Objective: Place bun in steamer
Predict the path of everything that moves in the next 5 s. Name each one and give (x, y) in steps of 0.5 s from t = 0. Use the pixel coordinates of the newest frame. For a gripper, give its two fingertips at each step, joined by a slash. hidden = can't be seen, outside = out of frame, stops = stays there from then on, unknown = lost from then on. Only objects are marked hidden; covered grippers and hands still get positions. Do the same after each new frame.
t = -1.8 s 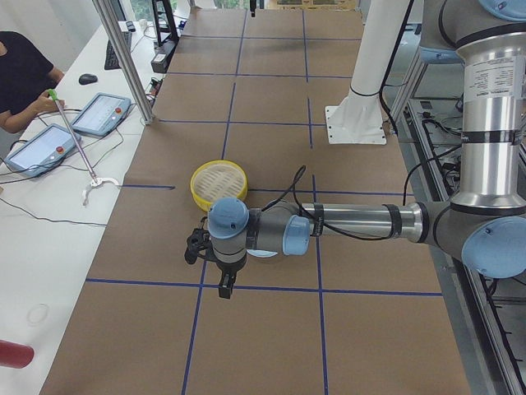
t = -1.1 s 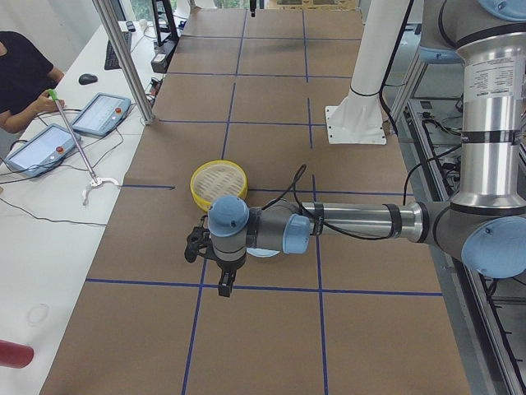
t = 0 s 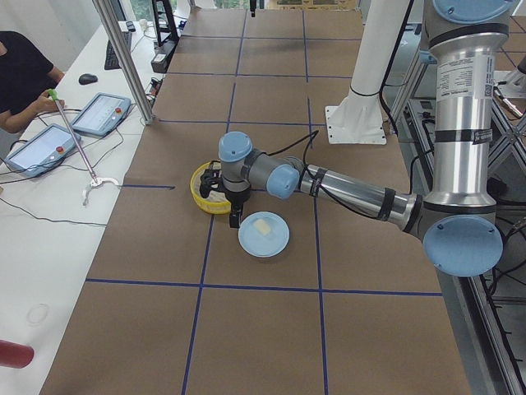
pale bun: (262, 226) (262, 226) (262, 226) (262, 226) (262, 226) (262, 226) (262, 226) (263, 223) (263, 218) (264, 214) (247, 194)
robot's left gripper: (239, 227)/(243, 204) (253, 233)/(255, 212) (259, 238)/(262, 218) (257, 239)/(259, 219) (256, 238)/(259, 218) (260, 238)/(262, 218) (261, 236)/(263, 221) (262, 232)/(263, 226) (263, 229)/(264, 224) (263, 217)/(264, 212) (241, 195)/(241, 190)

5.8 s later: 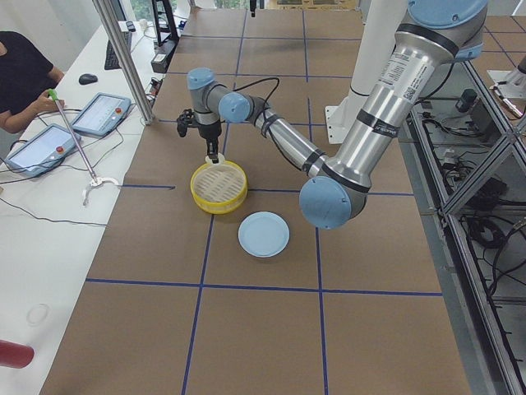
pale bun: (215, 159) (218, 168) (221, 177) (224, 184) (224, 184) (224, 184) (224, 184) hidden hidden (224, 184) (224, 184)
robot's left gripper: (216, 164)/(216, 160) (219, 174)/(220, 170) (224, 183)/(224, 179) (225, 189)/(225, 182) (224, 191)/(225, 174) (223, 177)/(225, 160) (211, 164)/(214, 146) (188, 197)/(198, 177) (218, 278)/(228, 251) (235, 299)/(243, 270) (236, 297)/(244, 268)

